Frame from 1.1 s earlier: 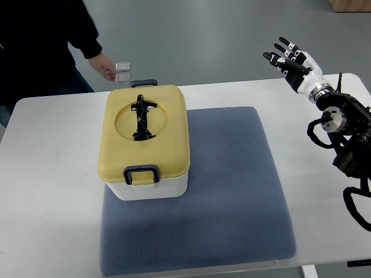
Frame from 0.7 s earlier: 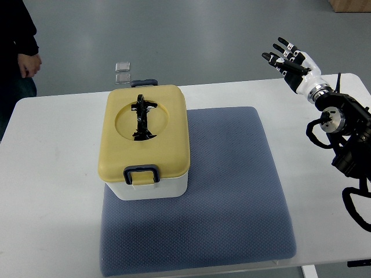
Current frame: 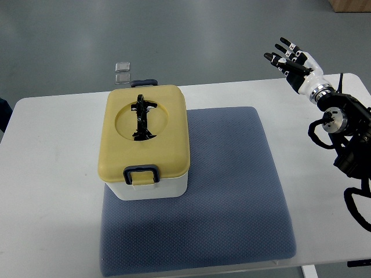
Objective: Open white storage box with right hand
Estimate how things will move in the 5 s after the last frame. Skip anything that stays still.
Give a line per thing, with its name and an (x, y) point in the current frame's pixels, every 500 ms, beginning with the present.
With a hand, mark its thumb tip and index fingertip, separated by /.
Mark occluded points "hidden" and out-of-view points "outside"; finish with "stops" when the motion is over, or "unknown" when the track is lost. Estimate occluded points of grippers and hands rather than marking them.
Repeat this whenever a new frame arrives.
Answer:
yellow lid with black handle: (144, 132) (144, 132) (144, 132) (144, 132) (144, 132) (144, 132) (144, 132) (144, 132) (145, 133) (143, 131) (147, 112)
white and black robot hand: (273, 62)/(265, 55) (255, 63)/(254, 57) (237, 64)/(242, 59) (212, 58)/(204, 36) (190, 90)/(147, 58) (176, 96)/(127, 79) (156, 103)/(121, 102) (150, 113)/(126, 119) (149, 116)/(136, 124) (147, 114)/(133, 123) (148, 93)/(133, 101)

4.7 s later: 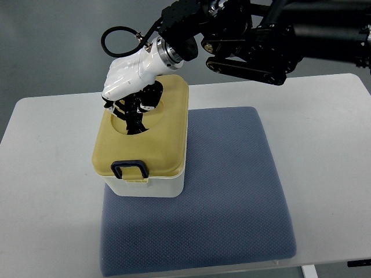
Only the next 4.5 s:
yellow lid with black handle: (142, 126) (152, 99) (207, 94) (264, 95) (243, 130) (232, 157) stops
white and black robot hand: (141, 110)/(127, 119) (154, 79)/(138, 86) (213, 74)/(196, 77) (274, 75)/(257, 75) (255, 114)/(237, 115) (242, 143)/(224, 143) (244, 128)/(207, 109) (246, 58)/(237, 40) (255, 46)/(254, 36) (261, 61)/(254, 56)

